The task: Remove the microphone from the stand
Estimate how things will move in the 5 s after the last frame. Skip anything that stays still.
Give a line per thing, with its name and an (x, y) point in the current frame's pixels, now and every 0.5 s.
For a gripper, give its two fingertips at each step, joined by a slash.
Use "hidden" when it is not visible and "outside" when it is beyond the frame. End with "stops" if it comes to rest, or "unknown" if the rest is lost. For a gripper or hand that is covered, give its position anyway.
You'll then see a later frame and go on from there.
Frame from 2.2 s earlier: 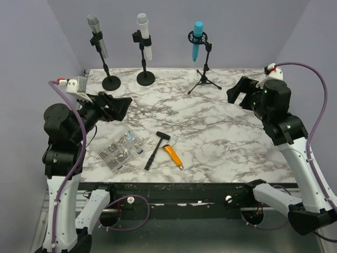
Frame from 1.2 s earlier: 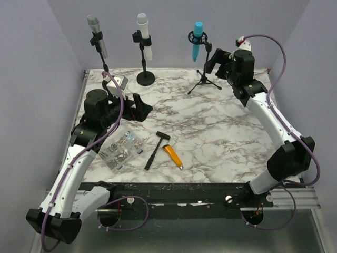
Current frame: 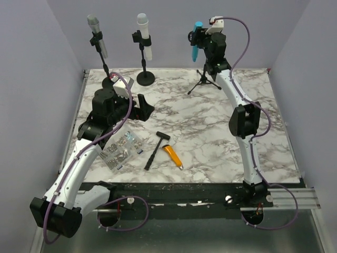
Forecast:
blue microphone: (197, 41) (196, 41) (195, 41) (191, 37) (195, 26) (206, 25) (220, 71) (231, 126) (233, 150) (231, 155) (230, 156)
robot's left gripper: (138, 102)/(154, 107) (137, 102)/(154, 107) (138, 103)/(155, 108) (137, 102)/(154, 107) (137, 102)/(154, 107) (138, 102)/(155, 108) (143, 105)/(160, 111) (156, 113)/(172, 121) (158, 114)/(173, 123) (156, 112)/(171, 122) (155, 112)/(171, 121)
robot's right gripper: (192, 33)/(206, 32) (194, 30)/(203, 29) (191, 30)/(200, 29) (188, 26)/(196, 24) (193, 13)/(202, 11) (205, 1)/(215, 0) (226, 57)/(235, 59) (235, 110)/(245, 113) (231, 131)/(241, 132) (225, 137)/(234, 137) (224, 141)/(232, 140)

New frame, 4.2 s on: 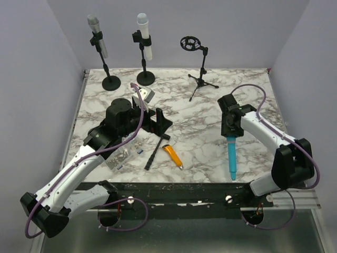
robot's right gripper: (228, 135)/(237, 135) (224, 139)/(233, 139) (223, 141)/(232, 140) (220, 139)/(235, 139) (207, 106)/(222, 108) (204, 74)/(209, 83) (208, 67)/(206, 77) (206, 71)/(203, 80) (203, 71)/(200, 77) (204, 71)/(201, 77) (207, 71)/(204, 77)

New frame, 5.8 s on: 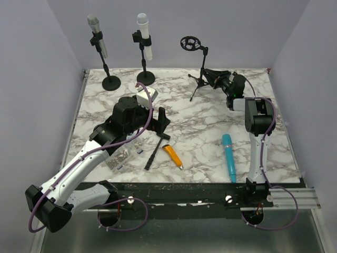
black tripod stand with ring mount: (200, 65) (199, 65) (200, 66) (197, 65) (196, 66) (196, 68) (196, 75) (196, 75) (196, 75) (196, 75) (203, 75)
robot's right gripper: (205, 70)/(204, 74) (204, 71)/(203, 74) (203, 73)/(205, 75) (199, 73)/(203, 74) (198, 76)/(202, 74) (192, 78)/(203, 72) (192, 71)/(209, 69) (196, 67)/(211, 69) (192, 64)/(204, 63) (191, 68)/(200, 67) (197, 67)/(204, 67)

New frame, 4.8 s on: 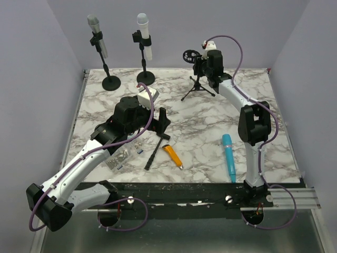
black tripod stand with ring mount: (196, 74) (213, 75) (247, 75) (255, 75) stops
robot's left gripper: (154, 113)/(171, 122) (154, 113)/(171, 122) (154, 113)/(171, 122) (155, 114)/(172, 123) (155, 114)/(171, 122) (150, 111)/(167, 119) (129, 97)/(147, 94) (127, 47)/(144, 43) (130, 29)/(147, 28) (139, 27)/(154, 26) (143, 27)/(149, 27)
robot's right gripper: (194, 67)/(201, 66) (209, 67)/(216, 67) (249, 62)/(256, 64) (257, 64)/(265, 68) (249, 58)/(266, 66) (196, 100)/(214, 104) (186, 121)/(202, 122) (188, 121)/(203, 119) (189, 124)/(205, 121) (191, 123)/(208, 121) (193, 122)/(210, 120)

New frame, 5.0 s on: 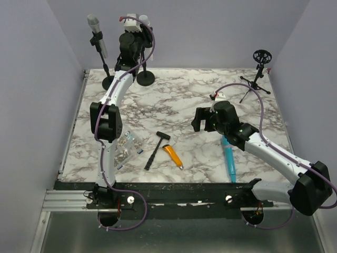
white microphone: (147, 37) (165, 54) (193, 78) (197, 82) (196, 82) (196, 82) (196, 81) (195, 81) (197, 81) (194, 81) (194, 81)
black round-base microphone stand: (145, 61) (161, 78) (185, 99) (187, 104) (187, 104) (187, 104) (187, 104) (186, 103) (185, 104) stops
robot's left gripper: (143, 28)/(150, 28) (161, 45)/(168, 45) (191, 69)/(199, 70) (188, 79)/(207, 80) (163, 81)/(180, 85) (149, 90)/(167, 97) (148, 90)/(167, 97) (146, 89)/(165, 97) (155, 80)/(168, 90) (170, 73)/(179, 89) (178, 73)/(183, 89)
robot's right gripper: (193, 122)/(210, 120) (191, 124)/(208, 121) (194, 122)/(210, 119) (200, 120)/(218, 118) (199, 100)/(218, 100) (189, 81)/(211, 83) (188, 75)/(204, 74) (188, 74)/(198, 72) (189, 76)/(197, 72) (186, 77)/(194, 73) (185, 78)/(193, 73)

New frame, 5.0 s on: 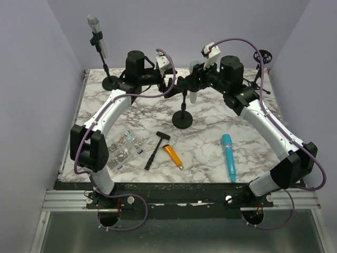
white microphone: (194, 81) (194, 82) (194, 83) (205, 67) (241, 56) (226, 109) (213, 146) (214, 151) (214, 155) (215, 157) (216, 157)
robot's left gripper: (178, 73)/(183, 89) (184, 75)/(188, 90) (184, 82)/(185, 86) (184, 81)/(186, 87) (183, 80)/(186, 86) (176, 76)/(186, 88) (160, 69)/(176, 78) (152, 87)/(169, 93) (146, 84)/(164, 91) stops
robot's right gripper: (185, 78)/(193, 73) (185, 77)/(193, 73) (185, 79)/(193, 75) (199, 63)/(209, 61) (237, 49)/(248, 51) (216, 108)/(225, 108) (209, 138)/(218, 138) (212, 144)/(220, 144) (210, 145)/(218, 145) (210, 147)/(218, 147) (208, 145)/(221, 145)

